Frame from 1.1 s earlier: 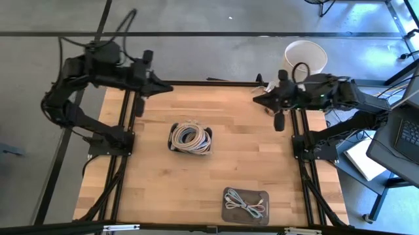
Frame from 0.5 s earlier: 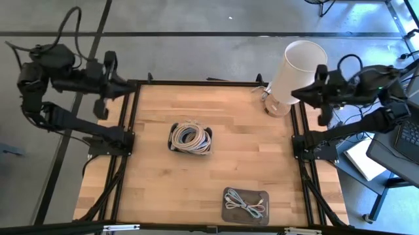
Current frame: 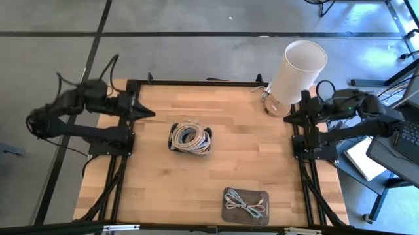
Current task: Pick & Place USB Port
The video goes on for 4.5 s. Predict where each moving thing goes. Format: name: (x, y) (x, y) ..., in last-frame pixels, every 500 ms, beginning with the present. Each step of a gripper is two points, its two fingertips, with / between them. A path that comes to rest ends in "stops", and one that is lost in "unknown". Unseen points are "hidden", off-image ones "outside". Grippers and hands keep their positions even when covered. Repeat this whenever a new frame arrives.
robot's left gripper: (155, 113)/(155, 114) (150, 132)/(149, 132) (163, 131)/(163, 131) (165, 127)/(165, 128) stops
robot's right gripper: (283, 120)/(283, 118) (280, 135)/(279, 135) (277, 138)/(276, 137) (270, 140)/(269, 140) (265, 134)/(265, 133) (265, 135)/(265, 134) stops

